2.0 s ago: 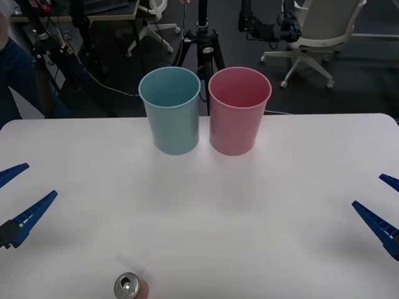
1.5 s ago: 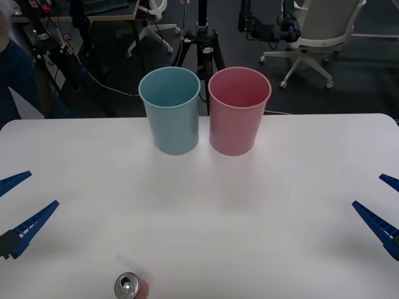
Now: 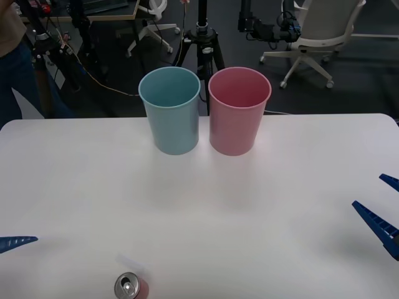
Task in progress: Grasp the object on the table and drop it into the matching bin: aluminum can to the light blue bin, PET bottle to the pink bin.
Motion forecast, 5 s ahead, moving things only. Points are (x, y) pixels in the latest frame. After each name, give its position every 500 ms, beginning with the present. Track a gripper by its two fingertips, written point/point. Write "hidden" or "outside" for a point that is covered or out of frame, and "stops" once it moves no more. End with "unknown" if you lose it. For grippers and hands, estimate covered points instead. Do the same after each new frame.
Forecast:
red aluminum can: (132, 287) (132, 287) (132, 287) (132, 287) (132, 287) (132, 287) (132, 287) (130, 281) (127, 276) (118, 262) (108, 232)
robot's left gripper: (39, 298)/(33, 241) outside/(47, 248) outside/(71, 258) outside/(92, 261) outside/(111, 264) outside/(127, 260) outside/(132, 255) (143, 291)/(137, 260) (140, 276)/(140, 273) (131, 264)/(131, 262) (124, 225)/(123, 223)

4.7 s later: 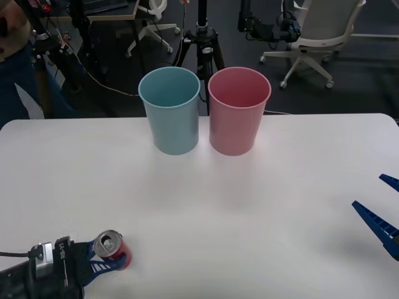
red aluminum can: (113, 250) (103, 216) (111, 195) (114, 158) (115, 104) (135, 64) (157, 47) (167, 46) (172, 50) (177, 104) hidden
robot's left gripper: (126, 247)/(125, 244) (117, 210)/(116, 208) (127, 194)/(126, 192) (124, 156)/(123, 154) (127, 96)/(125, 95) (147, 56)/(146, 55) (168, 39)/(166, 38) (182, 43)/(180, 42) (183, 47)/(180, 45) (194, 53)/(167, 39) (196, 53)/(167, 38)

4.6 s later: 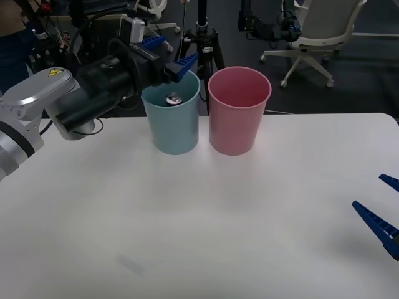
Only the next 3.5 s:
robot's left gripper: (196, 54)/(166, 38) (197, 53)/(167, 38) (184, 61)/(156, 44) (156, 82)/(130, 58) (121, 106)/(96, 80) (97, 138)/(69, 111) (93, 175)/(64, 151) (92, 196)/(63, 170)

